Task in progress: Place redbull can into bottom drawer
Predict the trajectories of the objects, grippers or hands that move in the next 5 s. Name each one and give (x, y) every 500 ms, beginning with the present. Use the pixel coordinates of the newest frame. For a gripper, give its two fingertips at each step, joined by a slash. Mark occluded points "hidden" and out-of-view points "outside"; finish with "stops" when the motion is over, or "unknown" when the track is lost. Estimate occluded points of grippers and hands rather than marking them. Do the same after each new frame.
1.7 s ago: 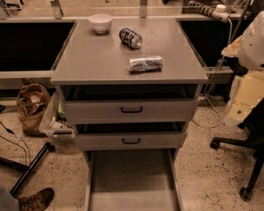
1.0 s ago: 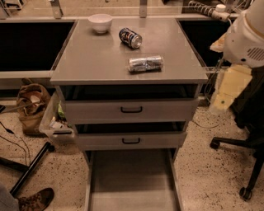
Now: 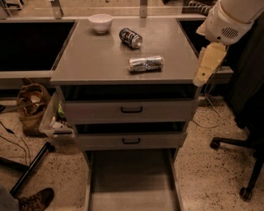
silver Red Bull can: (146, 64) (146, 64) (146, 64) (146, 64) (146, 64) (146, 64) (146, 64) (147, 63) (150, 59) (153, 55) (154, 61)
robot gripper with yellow fingers: (197, 85)/(197, 75) (186, 78)/(186, 68) (175, 71)/(174, 61) (164, 70)/(164, 59) (159, 71)/(159, 60) (156, 73)/(157, 61) (154, 75)/(155, 62) (155, 73)/(156, 61) (159, 67)/(161, 55) (164, 60)/(166, 49) (165, 67)/(169, 53)

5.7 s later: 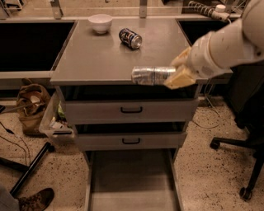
silver Red Bull can: (153, 76) (150, 96) (146, 117) (140, 135) (135, 145) (134, 147) (133, 154) (132, 162) (132, 169) (133, 170) (136, 173)
robot gripper with yellow fingers: (166, 84)/(171, 67) (162, 104)/(166, 87) (155, 125)/(161, 109) (147, 144)/(154, 130) (140, 154)/(148, 142) (139, 156)/(148, 143) (138, 162)/(146, 150) (137, 170)/(144, 159) (135, 176)/(143, 165) (137, 177)/(144, 167) (140, 180)/(147, 171)

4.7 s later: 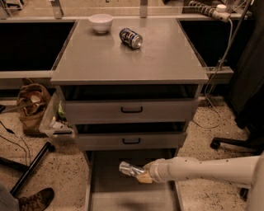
silver Red Bull can: (133, 171) (138, 173) (141, 177) (139, 179) (137, 181) (136, 182) (135, 185) stops
robot gripper with yellow fingers: (137, 178)/(144, 167) (141, 181)/(149, 172) (144, 185)/(151, 177) (142, 186)/(149, 179) (140, 188)/(147, 181) (139, 190)/(145, 182) (138, 191)/(145, 184) stops

